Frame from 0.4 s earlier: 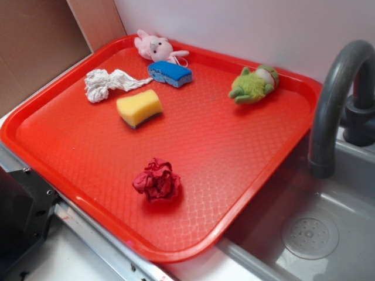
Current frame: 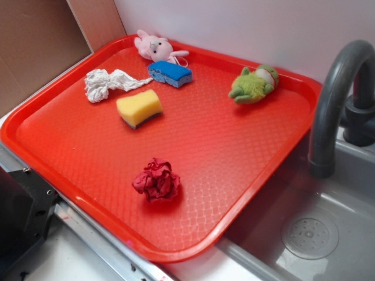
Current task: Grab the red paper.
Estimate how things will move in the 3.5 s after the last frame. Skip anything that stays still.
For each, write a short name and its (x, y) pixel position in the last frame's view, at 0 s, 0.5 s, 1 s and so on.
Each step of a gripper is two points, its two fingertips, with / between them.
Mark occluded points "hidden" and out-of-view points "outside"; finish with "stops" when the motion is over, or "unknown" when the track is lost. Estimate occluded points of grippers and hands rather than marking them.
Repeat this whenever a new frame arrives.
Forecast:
crumpled red paper: (157, 181) (157, 181) (157, 181) (157, 181) (151, 173) (134, 152) (118, 131) (105, 115)
robot's right gripper: outside outside/(48, 73) (87, 133)/(147, 125) (132, 172)/(188, 170) (132, 189)/(184, 189) (138, 194)/(184, 194) (124, 164)/(158, 161) (94, 88)/(109, 86)

